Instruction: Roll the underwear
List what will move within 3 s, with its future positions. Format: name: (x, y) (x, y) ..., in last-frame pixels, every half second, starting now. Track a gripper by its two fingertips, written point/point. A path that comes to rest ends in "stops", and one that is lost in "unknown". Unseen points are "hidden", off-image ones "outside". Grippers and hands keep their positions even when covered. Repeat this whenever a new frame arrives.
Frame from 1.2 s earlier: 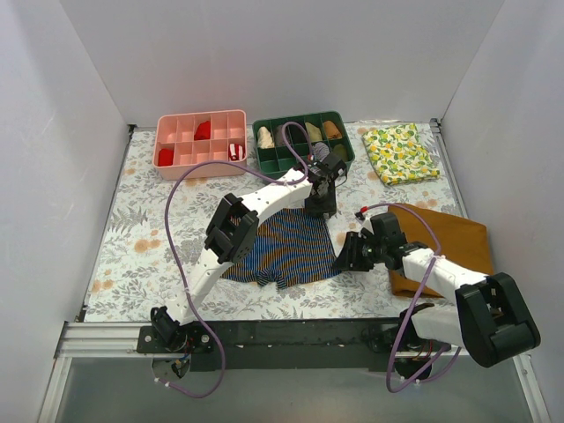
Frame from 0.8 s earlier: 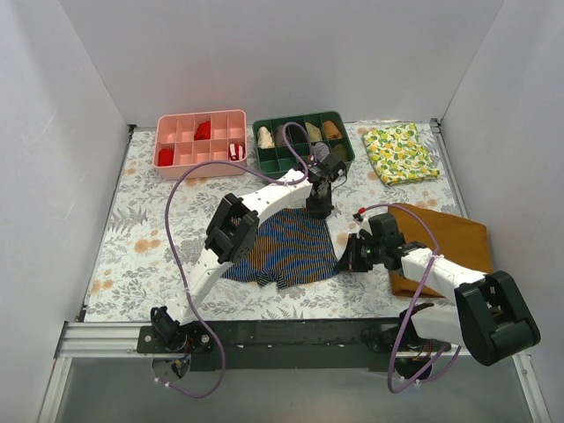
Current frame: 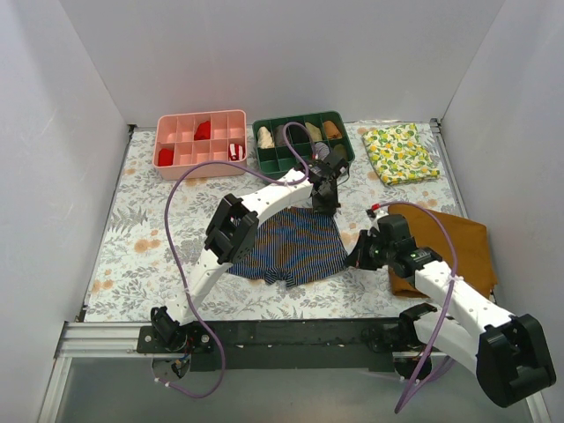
navy striped underwear: (291, 247) (299, 243) (294, 240) (286, 238) (279, 237) (273, 238) (271, 241)
robot's left gripper: (331, 216)/(333, 216) (347, 204)/(349, 204) (330, 202)/(332, 202) (300, 196)/(302, 195) (280, 202)/(282, 202) (264, 198)/(265, 197) (259, 201)/(260, 201)
robot's right gripper: (346, 261)/(346, 261) (359, 261)/(359, 261) (338, 253)/(338, 253) (310, 254)/(310, 254) (283, 254)/(283, 254) (269, 253)/(269, 253) (259, 254)/(259, 254)

